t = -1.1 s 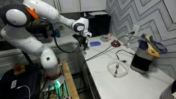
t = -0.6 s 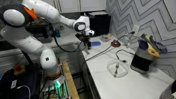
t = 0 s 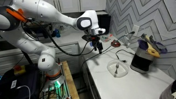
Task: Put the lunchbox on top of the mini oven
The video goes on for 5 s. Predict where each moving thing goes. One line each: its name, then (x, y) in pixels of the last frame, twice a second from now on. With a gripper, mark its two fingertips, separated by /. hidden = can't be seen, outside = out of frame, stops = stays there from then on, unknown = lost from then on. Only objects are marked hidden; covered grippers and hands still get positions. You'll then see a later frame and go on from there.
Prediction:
clear plastic lunchbox: (118, 68) (118, 68) (118, 68) (118, 68) (118, 68) (118, 69) (120, 70) (113, 52) (105, 39) (106, 33) (105, 21)
metal fork: (117, 68) (117, 68) (117, 68) (117, 68) (117, 68) (117, 69) (119, 69) (112, 52) (104, 39) (105, 34) (104, 22)
gripper: (101, 54)/(96, 51) (103, 58)/(98, 53) (107, 58)/(101, 54) (111, 63)/(104, 59) (113, 64)/(108, 60) (113, 63)/(112, 62) (114, 64)/(113, 64) (105, 49)/(104, 49) (98, 39)/(97, 39) (101, 35)/(100, 35) (100, 22)/(99, 23)

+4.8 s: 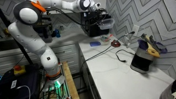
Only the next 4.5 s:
clear plastic lunchbox: (106, 24) (104, 18) (104, 14) (102, 13) (98, 12) (98, 11) stops
metal fork: (105, 25) (103, 19) (103, 16) (101, 14) (97, 13) (98, 12) stops
gripper: (100, 26)/(100, 26) (98, 19)/(98, 19) (99, 17)/(98, 17) (96, 15)/(96, 15) (94, 15)/(94, 15) (95, 11)/(95, 11) (95, 11)/(95, 11) (95, 12)/(95, 13) (95, 12)/(94, 14) (96, 9)/(94, 13)

